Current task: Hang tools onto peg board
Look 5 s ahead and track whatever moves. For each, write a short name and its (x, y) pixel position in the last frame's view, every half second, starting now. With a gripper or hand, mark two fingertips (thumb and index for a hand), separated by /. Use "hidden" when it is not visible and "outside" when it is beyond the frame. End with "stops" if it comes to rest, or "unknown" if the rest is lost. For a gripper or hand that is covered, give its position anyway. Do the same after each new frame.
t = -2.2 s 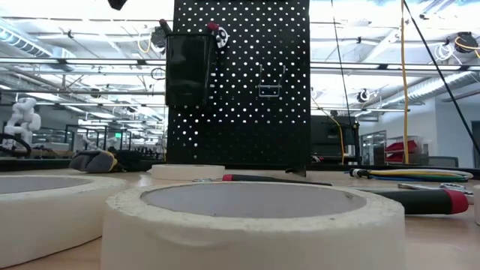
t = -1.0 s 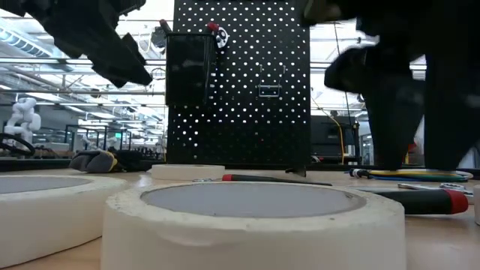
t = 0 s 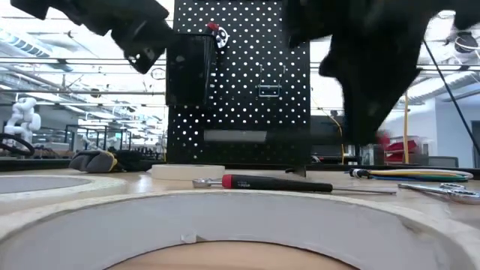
large black screwdriver with red cap: (299, 137) (244, 14) (258, 34) hidden hidden hidden hidden hidden hidden hidden hidden
hand on the left: outside outside (456, 146)/(459, 149) (460, 142)/(463, 145) (465, 137)/(469, 140) (468, 134)/(472, 137) outside outside outside outside outside
robot's left gripper: (180, 29)/(169, 8) outside outside (162, 2)/outside outside outside outside outside outside outside outside
robot's right gripper: (362, 147)/(359, 146) (289, 21)/(288, 28) (287, 31)/(287, 37) (312, 56)/(312, 59) outside outside outside outside outside outside outside

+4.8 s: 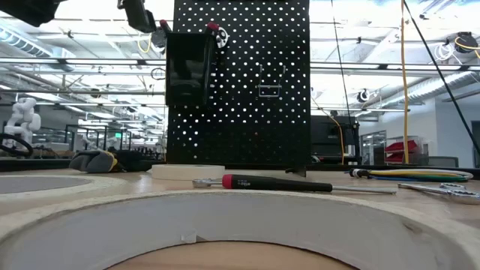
large black screwdriver with red cap: hidden hidden hidden hidden hidden (191, 3) (196, 10) (194, 28) (190, 49) (189, 57) (189, 57)
robot's left gripper: outside outside outside outside outside outside outside outside outside outside (175, 30)/(169, 16)
robot's right gripper: outside outside outside outside outside outside outside outside/(203, 6) outside outside/(260, 7) (268, 67)/(267, 89)

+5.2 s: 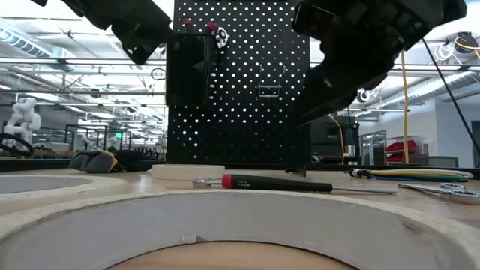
slim black screwdriver with red cap: (307, 185) (307, 185) (311, 187) (313, 187) (315, 188) (296, 121) (270, 32) hidden hidden hidden hidden
hand on the left: outside outside outside (51, 152)/(57, 157) (71, 151)/(77, 155) (68, 152)/(72, 157) (47, 154)/(47, 160) (44, 154)/(45, 160) (28, 156)/(30, 160) (29, 154)/(32, 159) (56, 141)/(59, 147)
hand on the right: outside outside outside outside (91, 146)/(98, 149) (91, 148)/(98, 150) (90, 151)/(98, 151) outside outside outside (86, 135)/(97, 137)
robot's left gripper: (177, 31)/(171, 16) (177, 30)/(171, 16) (177, 31)/(171, 17) (177, 31)/(171, 17) (177, 31)/(171, 17) outside outside outside outside outside outside
robot's right gripper: (291, 112)/(286, 124) (261, 153)/(263, 158) (256, 192)/(261, 191) (272, 212)/(273, 209) (288, 222)/(287, 219) (266, 173)/(267, 172) outside outside outside outside outside

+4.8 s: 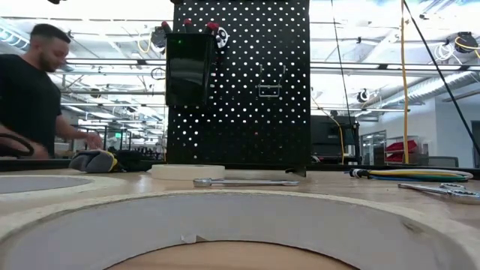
slim black screwdriver with red cap: hidden hidden hidden hidden hidden hidden (254, 4) (236, 6) (233, 4) hidden hidden
hand on the left: (45, 151)/(47, 158) (73, 126)/(77, 131) (73, 121)/(79, 126) (72, 117)/(78, 122) (67, 119)/(72, 124) (52, 135)/(54, 143) (34, 148)/(35, 157) (11, 146)/(16, 150) outside outside outside
hand on the right: (90, 145)/(101, 147) (81, 121)/(91, 122) (76, 119)/(84, 122) (74, 115)/(81, 118) (73, 116)/(80, 117) (80, 133)/(88, 134) (85, 148)/(93, 149) (81, 152)/(89, 154) outside outside outside

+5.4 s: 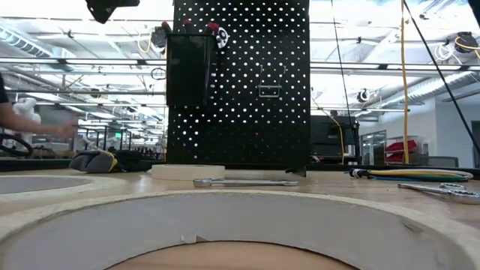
slim black screwdriver with red cap: hidden hidden (195, 2) (203, 6) (196, 15) (199, 25) (200, 52) (199, 59) stops
robot's left gripper: outside outside outside outside (148, 6)/outside (148, 5)/outside (149, 4)/outside outside (165, 3)/outside (163, 20)/(155, 1) (147, 59)/(139, 39)
robot's right gripper: outside outside outside outside outside outside/(196, 1) outside outside (323, 49)/(328, 70) (363, 68)/(352, 96) (456, 57)/(401, 90)

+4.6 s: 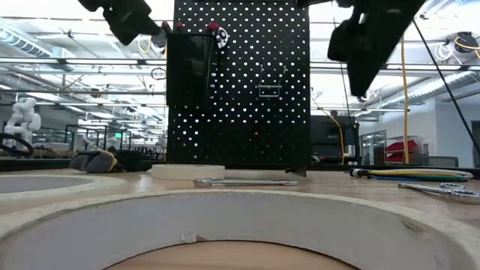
robot's left gripper: (160, 26)/(151, 6) (143, 64)/(135, 43) (116, 63)/(95, 40) (119, 44)/(102, 19) (179, 34)/(184, 13) (196, 43)/(201, 25) (190, 58)/(193, 44) (190, 60)/(192, 46) (196, 51)/(197, 34) outside outside
robot's right gripper: (378, 63)/(360, 93) (470, 54)/(409, 89) outside/(440, 95) outside/(438, 116) outside/(466, 127) outside outside outside outside outside outside

